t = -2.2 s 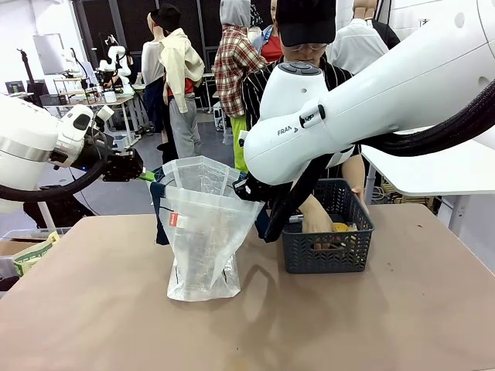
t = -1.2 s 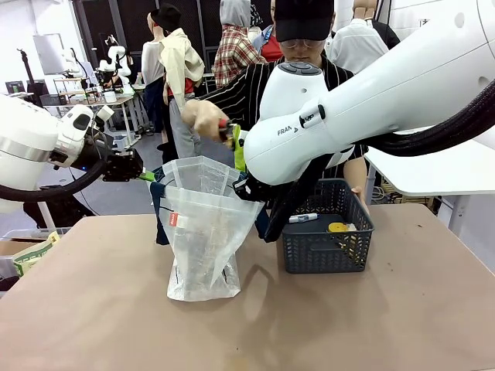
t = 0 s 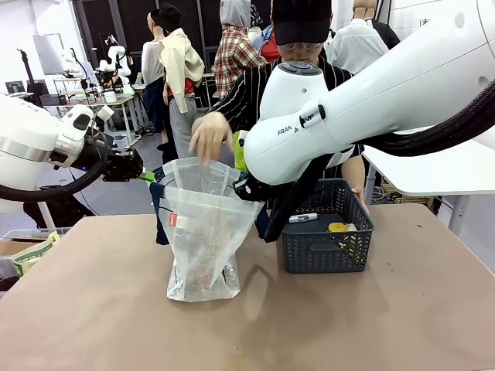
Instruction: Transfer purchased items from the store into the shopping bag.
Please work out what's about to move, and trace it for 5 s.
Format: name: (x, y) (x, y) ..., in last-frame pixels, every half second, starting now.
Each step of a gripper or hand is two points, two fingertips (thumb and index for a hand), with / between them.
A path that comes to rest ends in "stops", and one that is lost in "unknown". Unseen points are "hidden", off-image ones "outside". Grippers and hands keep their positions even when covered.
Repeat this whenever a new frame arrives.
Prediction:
white and blue marker: (302, 218) (302, 218) (318, 219) (330, 230) (331, 236) (331, 222) (311, 205) (256, 169) (210, 159) hidden hidden
yellow utility knife: (350, 240) (350, 240) (350, 240) (350, 240) (348, 237) (345, 230) (322, 214) (264, 182) (213, 174) (200, 247) (196, 260)
hand on the left: (231, 151)/(210, 163) (283, 180)/(278, 189) (316, 203)/(311, 214) (337, 226)/(332, 237) (340, 233)/(334, 242) (345, 223)/(337, 232) (324, 208)/(315, 218) (267, 172)/(257, 184) (218, 160)/(206, 174) (220, 188)/(208, 200) (260, 151)/(252, 163)

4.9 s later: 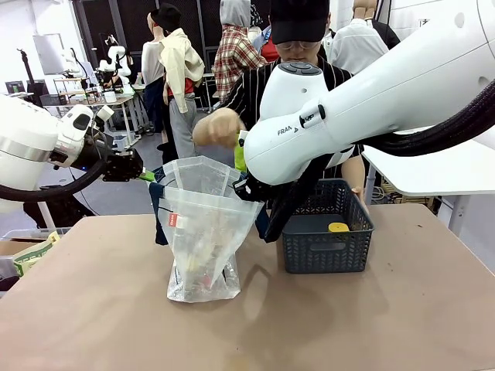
dark gray plastic basket: (326, 228) (326, 228) (326, 228) (326, 228) (326, 228) (331, 215) (339, 194) (349, 183) (358, 180) (363, 161) (366, 142)
round yellow tape roll: (338, 228) (338, 228) hidden (209, 181) hidden hidden hidden hidden hidden hidden hidden
hand on the left: (241, 134)/(233, 147) (336, 219)/(329, 227) (288, 187)/(281, 196) (238, 172)/(225, 180) outside outside outside outside outside (334, 163)/(346, 171) (342, 149)/(356, 158)
hand on the right: (353, 190)/(367, 213) (353, 190)/(367, 213) (353, 190)/(367, 213) (353, 190)/(367, 213) (353, 190)/(367, 212) (354, 179)/(367, 197) (357, 159)/(368, 172) (358, 148)/(368, 158) outside outside outside
robot's left gripper: (153, 179)/(153, 179) (153, 179)/(153, 179) (153, 179)/(153, 179) (153, 179)/(153, 179) (153, 179)/(153, 179) (153, 179)/(153, 179) (153, 179)/(153, 179) (153, 179)/(153, 179) (164, 167)/(164, 167) (172, 169)/(172, 169) (181, 168)/(181, 169)
robot's right gripper: (253, 211)/(253, 211) (253, 211)/(253, 211) (253, 211)/(253, 211) (253, 211)/(253, 211) (253, 211)/(253, 211) (253, 211)/(253, 211) (253, 211)/(253, 211) (253, 211)/(253, 211) (245, 211)/(244, 211) (231, 200)/(230, 200) (210, 201)/(209, 201)

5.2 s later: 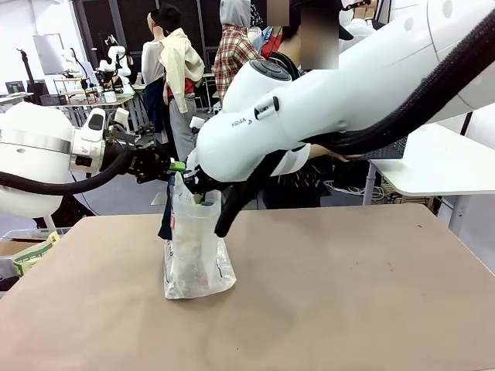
translucent shopping bag with navy handles: (196, 230) (185, 236) (177, 237) (176, 237) (174, 238) (176, 240) (176, 241) (178, 242) stops
dark gray plastic basket: (367, 134) (391, 136) (428, 144) (441, 146) stops
hand on the left: (346, 143)/(360, 153) (375, 128)/(388, 143) (415, 132)/(426, 147) (430, 135)/(440, 149) (426, 145)/(439, 157) stops
hand on the right: outside outside outside outside (394, 135)/(401, 146) (394, 135)/(401, 146) (394, 135)/(401, 146) (394, 134)/(398, 144) (394, 133)/(393, 141) outside outside
robot's left gripper: (184, 169)/(184, 169) (186, 171)/(185, 172) (193, 163)/(190, 171) (201, 170)/(197, 180) (211, 170)/(207, 180) (206, 179)/(203, 187) (205, 181)/(201, 188) (206, 181)/(202, 188) (211, 181)/(206, 188) (214, 182)/(209, 189) (214, 190)/(212, 192)
robot's right gripper: (200, 201)/(199, 201) (176, 197)/(175, 196) (183, 200)/(182, 200) (180, 199)/(179, 199) (173, 201)/(172, 201) (169, 209)/(168, 208) (172, 208)/(171, 208) stops

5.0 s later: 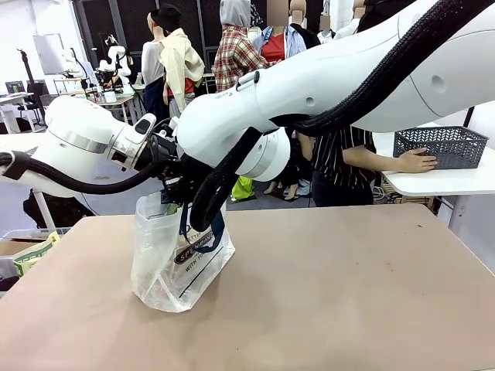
hand on the right: outside outside (386, 134)/(389, 143) (385, 136)/(388, 144) (386, 139)/(386, 146) (385, 144)/(386, 150) stops
robot's left gripper: (214, 190)/(212, 192) (212, 193)/(212, 193) (210, 190)/(210, 190) (210, 176)/(203, 182) (198, 161)/(181, 171) (194, 156)/(175, 165) (186, 149)/(166, 158) (192, 168)/(171, 175) (201, 181)/(180, 188) (209, 188)/(189, 196) (212, 193)/(194, 201)

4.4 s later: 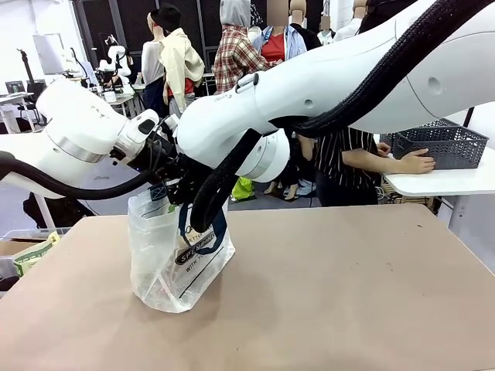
translucent shopping bag with navy handles: (179, 243) (179, 244) (180, 245) (180, 246) (181, 245) (183, 243) (184, 243) (186, 243) (188, 239) (186, 235) (186, 233)
robot's left gripper: (208, 187)/(188, 194) (211, 191)/(193, 200) (215, 196)/(197, 204) (218, 200)/(201, 207) (219, 203)/(207, 208) (216, 205)/(213, 206) (215, 205)/(213, 205) (214, 200)/(212, 201) (211, 197)/(210, 197) (208, 194)/(207, 195) (206, 193)/(205, 194)
robot's right gripper: (172, 213)/(171, 213) (172, 215)/(171, 215) (172, 218)/(171, 218) (175, 221)/(174, 221) (176, 221)/(175, 221) (174, 220)/(173, 220) (175, 219)/(169, 218) (187, 210)/(162, 208) (215, 186)/(179, 180) (298, 153)/(259, 149) (422, 149)/(378, 139)

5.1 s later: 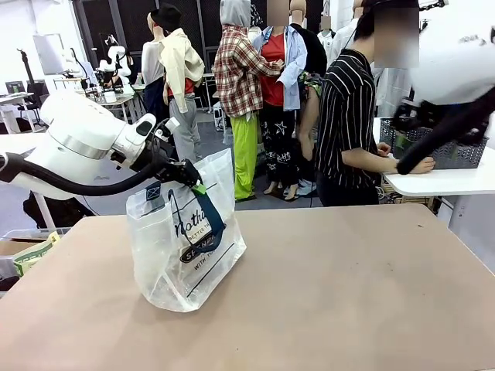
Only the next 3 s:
translucent shopping bag with navy handles: (186, 233) (183, 223) (141, 195) (75, 204) (54, 228) (62, 234) (62, 234)
robot's left gripper: (206, 193)/(205, 194) (201, 186)/(200, 187) (147, 154)/(146, 154) (56, 162)/(54, 162) (46, 176)/(35, 179) (54, 111)/(25, 118) (164, 120)/(133, 127)
robot's right gripper: (444, 154)/(398, 142) (487, 183)/(439, 167) (482, 178)/(434, 162) stops

